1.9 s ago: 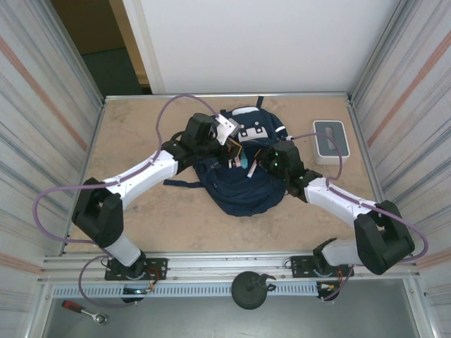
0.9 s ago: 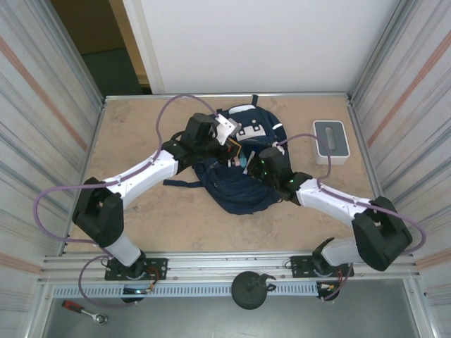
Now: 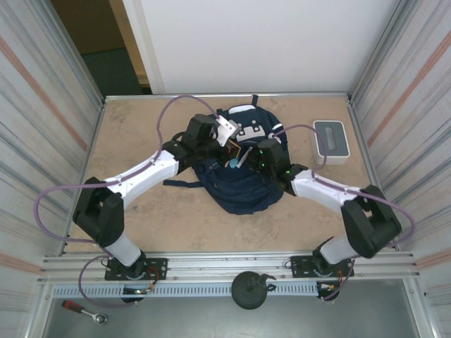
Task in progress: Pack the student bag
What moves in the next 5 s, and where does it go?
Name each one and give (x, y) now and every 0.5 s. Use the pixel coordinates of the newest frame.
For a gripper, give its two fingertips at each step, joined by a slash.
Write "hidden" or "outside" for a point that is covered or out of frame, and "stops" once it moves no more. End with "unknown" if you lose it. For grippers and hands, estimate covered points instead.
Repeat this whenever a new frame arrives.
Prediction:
navy blue backpack: (240, 158) (240, 158) (240, 158) (240, 158) (238, 153) (209, 159) (205, 160) (202, 159) (205, 158) stops
robot's left gripper: (239, 149)/(240, 150) (242, 166)/(247, 171) (238, 176)/(247, 188) (206, 160)/(219, 164) (217, 162)/(223, 164) (221, 191)/(230, 196) (208, 181)/(219, 184) (212, 178)/(220, 178) (213, 176)/(220, 175) (212, 175)/(218, 173) (215, 173)/(215, 173)
robot's right gripper: (250, 156)/(253, 157) (287, 151)/(298, 156) (266, 155)/(275, 158) (272, 162)/(282, 165) (269, 158)/(276, 160) (238, 130)/(247, 131) (252, 145)/(263, 145) (243, 175)/(252, 174) (232, 188)/(240, 186) (229, 183)/(237, 181) (230, 184)/(237, 183)

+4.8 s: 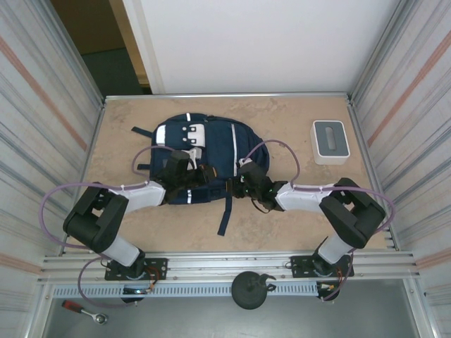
robot's left gripper: (214, 173)/(215, 173) (214, 173)/(215, 173) (211, 172)/(212, 172) (203, 170)/(210, 169) (208, 164)/(218, 173) (222, 167)/(224, 176) (223, 169)/(224, 170) (223, 169)/(223, 170) (222, 169)/(222, 170) (221, 169)/(221, 170) (217, 171)/(218, 176)
robot's right gripper: (230, 184)/(237, 183) (232, 184)/(235, 183) (239, 181)/(240, 181) (247, 175)/(248, 175) (251, 173)/(253, 173) (253, 176)/(258, 175) (240, 177)/(248, 174) (238, 177)/(246, 175) (241, 175)/(242, 175) (248, 171)/(248, 171) (250, 166)/(250, 166)

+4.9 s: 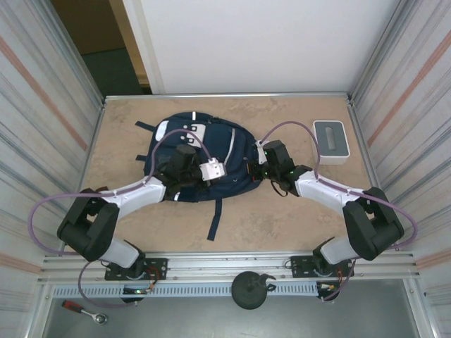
robot's left gripper: (219, 172)/(219, 173) (225, 172)/(228, 187) (235, 172)/(235, 174) (223, 177)/(224, 178) (218, 175)/(220, 188) (234, 168)/(239, 179) (227, 174)/(227, 175) (219, 175)/(219, 175) (226, 169)/(226, 175) (188, 140)/(207, 159) (131, 159)/(157, 162)
robot's right gripper: (251, 165)/(251, 165) (248, 170)/(248, 170) (250, 170)/(250, 170) (252, 164)/(252, 164) (253, 161)/(253, 161) (252, 163)/(252, 163) (255, 165)/(255, 165) (254, 157)/(254, 157) (269, 158)/(280, 158) (296, 153)/(323, 157) (313, 169)/(339, 175)

